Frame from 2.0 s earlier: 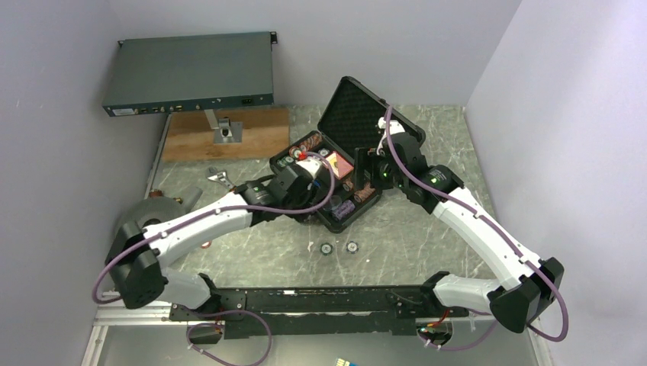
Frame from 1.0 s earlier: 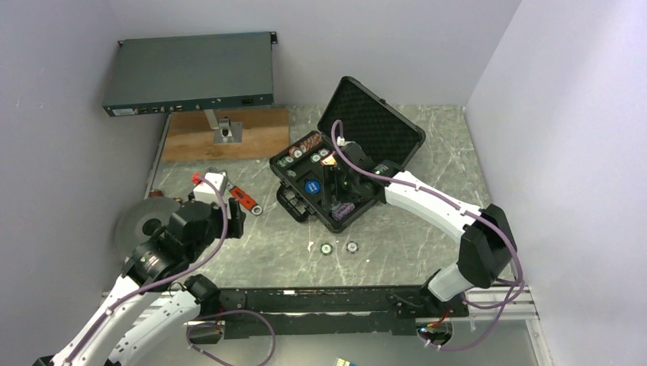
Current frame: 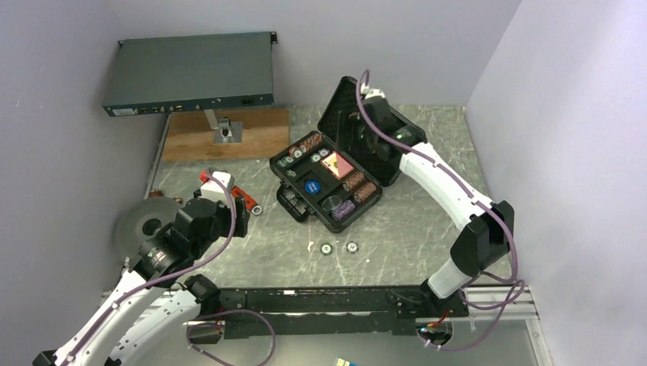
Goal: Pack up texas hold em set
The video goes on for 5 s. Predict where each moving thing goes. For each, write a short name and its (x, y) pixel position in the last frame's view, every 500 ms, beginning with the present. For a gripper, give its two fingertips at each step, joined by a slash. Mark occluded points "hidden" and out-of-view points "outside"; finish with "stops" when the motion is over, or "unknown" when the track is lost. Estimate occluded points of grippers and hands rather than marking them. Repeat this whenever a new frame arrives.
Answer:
black poker set case: (347, 155) (347, 155) (347, 155) (347, 155) (344, 155) (333, 167) (326, 178) stops
robot's left gripper: (225, 208)/(249, 213) (235, 210)/(255, 216) (233, 209)/(255, 216) (233, 209)/(254, 216) (233, 209)/(254, 216) (233, 209)/(254, 216) (232, 209)/(254, 216) (234, 211)/(257, 216) (254, 197)/(268, 197) (269, 181)/(277, 180) (277, 185)/(283, 184)
robot's right gripper: (336, 143)/(364, 143) (368, 96)/(396, 97) (387, 99)/(412, 104) (398, 80)/(418, 91) (378, 99)/(396, 110) (337, 113)/(356, 119) (332, 130)/(353, 135) (324, 161)/(341, 161) (315, 183)/(317, 183) (316, 189)/(318, 189) (323, 194)/(325, 193)

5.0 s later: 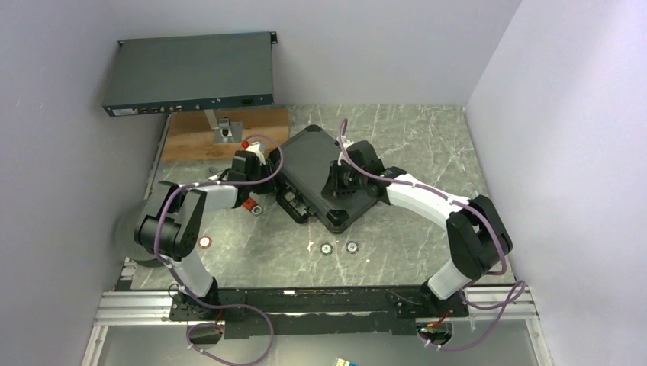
black poker set case: (326, 178) (341, 182) stops
robot's left gripper: (277, 185)/(283, 184) (296, 203)/(302, 203) (291, 209)/(301, 212) (313, 224)/(318, 223) (311, 224)/(320, 220) (315, 224)/(321, 221) (317, 221)/(320, 219) (323, 212)/(324, 211) (330, 201)/(331, 201) (325, 200)/(333, 199) (307, 200)/(327, 200)
robot's right gripper: (323, 194)/(325, 193) (342, 193)/(343, 192) (341, 192)/(343, 192) (339, 191)/(341, 190) (339, 190)/(340, 190) (338, 190)/(340, 190) (338, 190)/(339, 190) (338, 190)/(339, 190) (337, 190)/(339, 190) (336, 190)/(339, 190) (328, 190)/(347, 188)

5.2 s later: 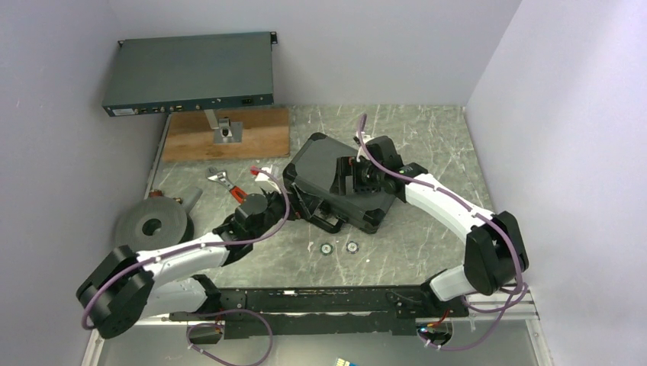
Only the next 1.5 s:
robot's left gripper: (301, 196)/(321, 197) (263, 195)/(288, 196) (213, 200)/(241, 198) (203, 207)/(236, 211)
robot's right gripper: (331, 190)/(355, 188) (345, 174)/(372, 171) (359, 171)/(387, 171) (373, 177)/(400, 180)

